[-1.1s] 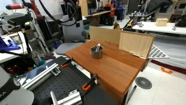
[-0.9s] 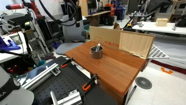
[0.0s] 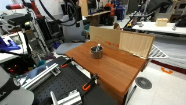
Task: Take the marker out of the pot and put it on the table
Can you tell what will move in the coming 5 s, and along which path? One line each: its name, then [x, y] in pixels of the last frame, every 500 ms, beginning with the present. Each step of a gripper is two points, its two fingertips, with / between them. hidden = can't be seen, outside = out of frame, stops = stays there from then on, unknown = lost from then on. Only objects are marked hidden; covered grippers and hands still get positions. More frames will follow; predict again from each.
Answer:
gripper: [78, 27]/[72, 21] [78, 28]/[72, 22] [83, 34]/[77, 29] [91, 41]/[84, 36] [98, 43]/[90, 40] [101, 45]/[93, 42] [103, 47]/[96, 43] [103, 48]/[97, 45] [102, 48]/[100, 46] [102, 47]/[100, 47] [101, 43]/[99, 43]

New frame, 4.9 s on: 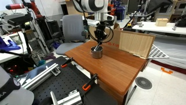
black and white marker: [97, 48] [98, 40] [102, 40] [106, 45] [108, 53] [110, 58] [110, 60] stops
gripper: [101, 45]/[99, 44] [103, 36]/[101, 35] [109, 35]/[108, 34] [113, 46]/[112, 44] [115, 53]/[114, 51] [116, 59]/[116, 57] [116, 61]/[115, 59] [118, 62]/[116, 56] [120, 61]/[116, 53] [123, 47]/[118, 41] [120, 30]/[115, 25]

